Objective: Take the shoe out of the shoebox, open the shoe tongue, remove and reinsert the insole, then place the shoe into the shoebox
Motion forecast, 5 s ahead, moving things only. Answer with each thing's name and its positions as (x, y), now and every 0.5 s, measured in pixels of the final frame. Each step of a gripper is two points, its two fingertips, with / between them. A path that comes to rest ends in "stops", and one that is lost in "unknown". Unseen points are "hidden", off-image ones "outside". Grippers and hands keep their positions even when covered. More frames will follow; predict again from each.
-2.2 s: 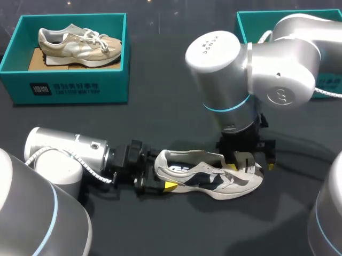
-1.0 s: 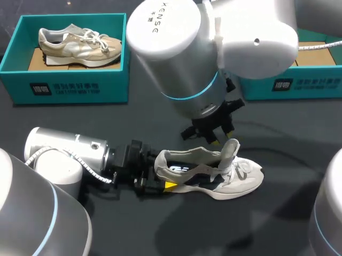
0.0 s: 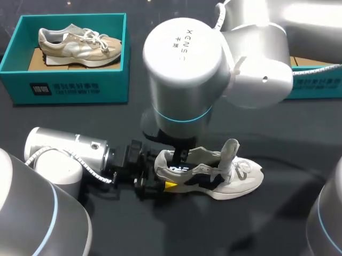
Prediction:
robot's right gripper: (183, 154)/(183, 154) (178, 156)/(178, 156) (177, 162)/(177, 162) (178, 164)/(178, 164) (185, 169)/(185, 169) (195, 170)/(195, 170) (199, 172)/(200, 165) (199, 176)/(200, 168) (199, 177)/(200, 176) (199, 177)/(199, 175) (203, 175)/(203, 174)

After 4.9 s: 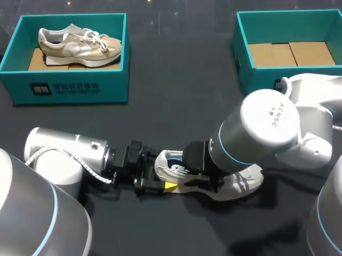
black insole with blue edge: (206, 175) (206, 173) (203, 170) (197, 166) (191, 163) stops
robot's right gripper: (202, 176)/(202, 175) (206, 172)/(206, 172) (208, 165)/(208, 164) (196, 160)/(196, 159) (189, 160)/(188, 153) (188, 161)/(188, 149) (183, 157)/(183, 146) (179, 160)/(181, 149) (182, 163)/(184, 152) (180, 166)/(181, 156) (176, 166)/(176, 157)

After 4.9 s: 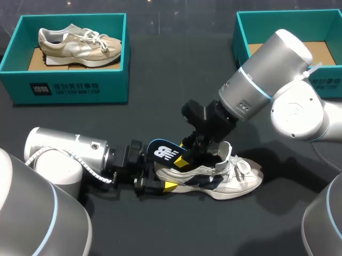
black insole with blue edge: (191, 162) (191, 162) (178, 150) (169, 138) (172, 128) (182, 132) (194, 138) (205, 142) (214, 144) (223, 147) (232, 149)
robot's right gripper: (176, 166)/(177, 158) (175, 162)/(175, 161) (163, 149)/(162, 148) (155, 142)/(155, 140) (155, 124)/(155, 123) (164, 127)/(163, 126) (179, 131)/(179, 129) (198, 133)/(198, 132) (209, 130)/(208, 129) (223, 136)/(223, 136) (230, 131)/(229, 130)

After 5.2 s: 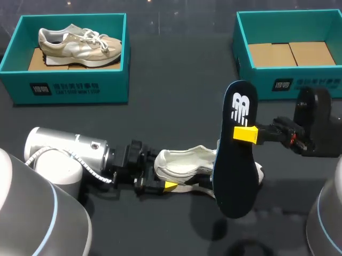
robot's left gripper: (178, 162)/(177, 185) (178, 162)/(177, 185) (175, 161)/(174, 185) (162, 156)/(159, 182) (159, 149)/(156, 176) (159, 141)/(157, 165) (164, 138)/(163, 163) (167, 143)/(164, 168) (170, 151)/(168, 176) (174, 149)/(172, 174) (184, 137)/(183, 160)

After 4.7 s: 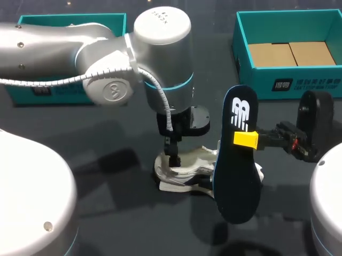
white sneaker with black logo: (209, 172) (209, 172) (209, 172) (209, 172) (200, 165) (192, 158) (186, 154) (183, 155) (180, 156) (178, 161) (178, 165)
robot's left gripper: (177, 143)/(176, 168) (187, 138)/(187, 158) (197, 147)/(197, 163) (200, 159)/(200, 161) (197, 157)/(197, 158) (193, 146)/(192, 146) (187, 140)/(186, 140) (186, 141)/(185, 141) (186, 143)/(185, 143) (184, 151)/(183, 151) (184, 155)/(183, 155)

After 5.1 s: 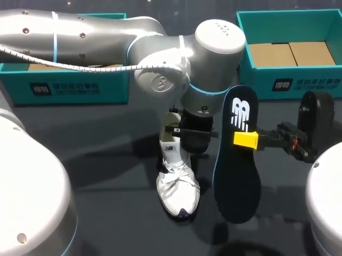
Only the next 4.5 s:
black insole with blue edge: (237, 155) (237, 155) (237, 155) (237, 155) (237, 155) (237, 155) (237, 148) (237, 130) (237, 111) (233, 101)
robot's left gripper: (185, 155)/(184, 155) (197, 154)/(182, 153) (204, 132)/(173, 135) (196, 127)/(166, 134) (199, 110)/(174, 123) (203, 95)/(182, 114) (198, 88)/(184, 110) (186, 75)/(178, 100) (186, 73)/(178, 98) (186, 68)/(178, 93)
robot's right gripper: (233, 138)/(233, 138) (233, 138)/(233, 138) (233, 138)/(233, 138) (233, 138)/(233, 138) (233, 138)/(233, 138) (233, 138)/(233, 138) (233, 138)/(233, 137) (239, 100)/(239, 100) (236, 86)/(235, 86) (226, 76)/(226, 77)

